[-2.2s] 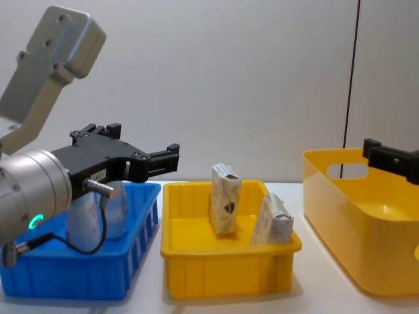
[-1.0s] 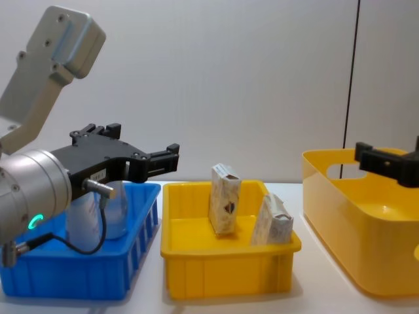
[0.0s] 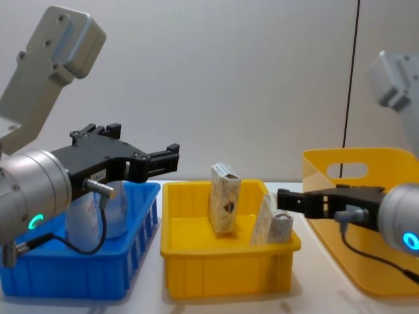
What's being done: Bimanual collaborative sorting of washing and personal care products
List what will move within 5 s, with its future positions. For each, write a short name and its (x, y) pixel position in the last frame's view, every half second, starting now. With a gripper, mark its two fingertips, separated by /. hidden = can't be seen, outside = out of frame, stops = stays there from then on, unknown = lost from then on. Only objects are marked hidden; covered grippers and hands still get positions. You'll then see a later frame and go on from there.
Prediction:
small white patterned carton: (270, 233) (270, 233) (270, 233) (268, 232) (265, 224) (260, 211) (256, 198) (298, 162) (339, 126) (365, 135) (372, 188)
right gripper: (282, 199)/(340, 192) (257, 209)/(312, 203) (240, 217)/(292, 211) (235, 221)/(279, 215) (235, 214)/(270, 208) (237, 200)/(264, 196) (240, 186)/(257, 184) (282, 150)/(299, 148) (324, 114)/(341, 113) (349, 124)/(366, 122) (353, 137)/(391, 132)

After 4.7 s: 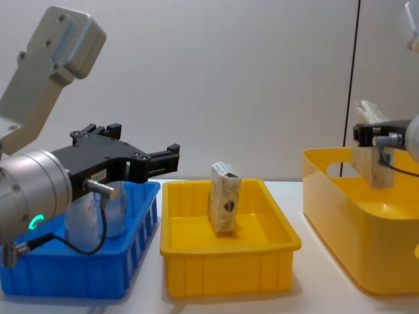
small white patterned carton: (373, 145) (372, 217) (361, 221) (356, 223) stops
light blue tube with red logo: (82, 205) (82, 205) (82, 205) (82, 205) (82, 205) (82, 205) (82, 205) (82, 205) (76, 205) (95, 177) (121, 142)
left gripper: (115, 132)/(174, 154) (115, 132)/(174, 154) (110, 131)/(169, 153) (89, 129)/(150, 151) (58, 135)/(120, 153) (50, 164)/(111, 175) (50, 179)/(109, 189) (59, 186)/(102, 194) (68, 189)/(91, 193) (90, 160)/(109, 163) (117, 123)/(134, 127)
right gripper: (357, 133)/(375, 132) (350, 140)/(402, 133) (345, 130)/(403, 118) (342, 124)/(403, 110) stops

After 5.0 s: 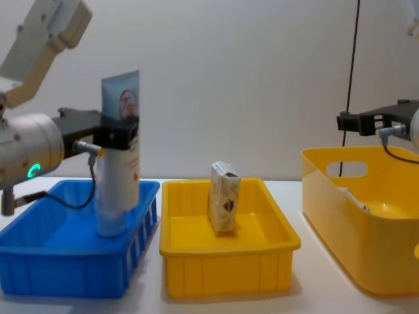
light blue tube with red logo: (121, 142) (170, 109) (233, 100) (263, 97) (280, 97) (282, 97) (284, 97) (285, 97) (285, 97) (285, 97) (279, 103)
left gripper: (117, 123)/(134, 127) (166, 90)/(185, 94) (232, 80)/(248, 84) (262, 78)/(278, 81) (280, 76)/(296, 80) (282, 76)/(298, 80) (285, 76)/(300, 80) (285, 76)/(301, 80) (285, 76)/(301, 80) (285, 76)/(301, 80) (276, 73)/(310, 82)
right gripper: (341, 122)/(403, 107) (341, 122)/(403, 107) (341, 122)/(403, 107) (341, 124)/(401, 109) (337, 128)/(395, 112) (319, 137)/(372, 118) (302, 146)/(349, 124) (283, 149)/(327, 126) (269, 146)/(312, 126) (252, 146)/(294, 129) (255, 143)/(288, 131)

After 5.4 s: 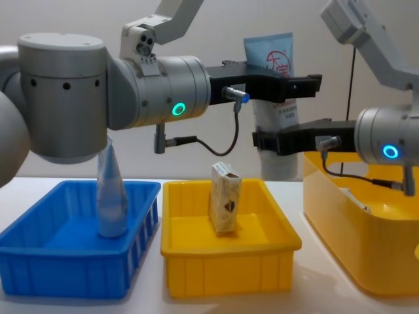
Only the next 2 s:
light blue tube with red logo: (274, 107) (302, 110) (331, 125) (364, 158) (396, 192)
right gripper: (257, 140)/(283, 132) (288, 137)/(313, 130) (320, 137)/(345, 129) (355, 143)/(379, 132) (390, 149)/(412, 135)

